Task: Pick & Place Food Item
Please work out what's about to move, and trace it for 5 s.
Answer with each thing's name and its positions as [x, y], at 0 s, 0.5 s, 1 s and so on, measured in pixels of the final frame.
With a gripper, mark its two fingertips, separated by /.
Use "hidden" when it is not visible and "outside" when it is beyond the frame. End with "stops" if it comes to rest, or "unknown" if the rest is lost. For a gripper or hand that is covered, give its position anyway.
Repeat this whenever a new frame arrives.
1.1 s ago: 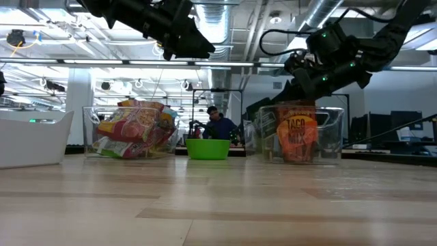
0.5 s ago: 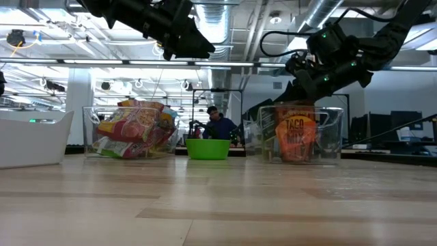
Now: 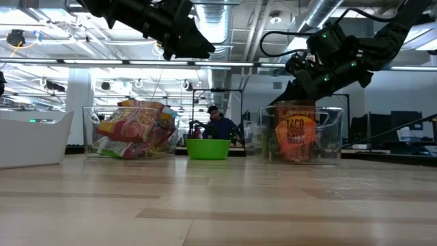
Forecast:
robot's left gripper: [209, 55]/[213, 50] [209, 55]/[214, 50] [209, 56]/[213, 50] [208, 53]/[212, 49] [187, 16]/[187, 16] outside outside outside outside outside outside
robot's right gripper: [264, 111]/[266, 114] [261, 107]/[263, 110] [265, 88]/[266, 90] [279, 76]/[279, 76] [283, 78]/[283, 78] [287, 72]/[287, 72] [304, 49]/[304, 49] [324, 28]/[324, 29] [341, 18]/[341, 19] [360, 4]/[360, 4] [366, 3]/[365, 4]

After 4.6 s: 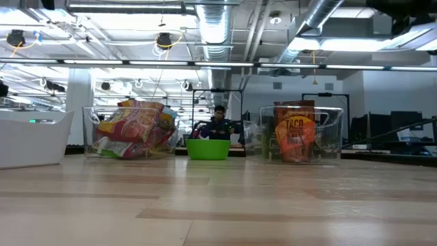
robot's left gripper: outside outside outside [116, 24]/[116, 22] [121, 44]/[121, 43] [127, 67]/[127, 66] [129, 81]/[129, 80] stops
robot's right gripper: [365, 2]/[365, 3] [366, 3]/[365, 3] outside [343, 22]/[343, 23] [334, 57]/[334, 58] [332, 75]/[332, 75] stops

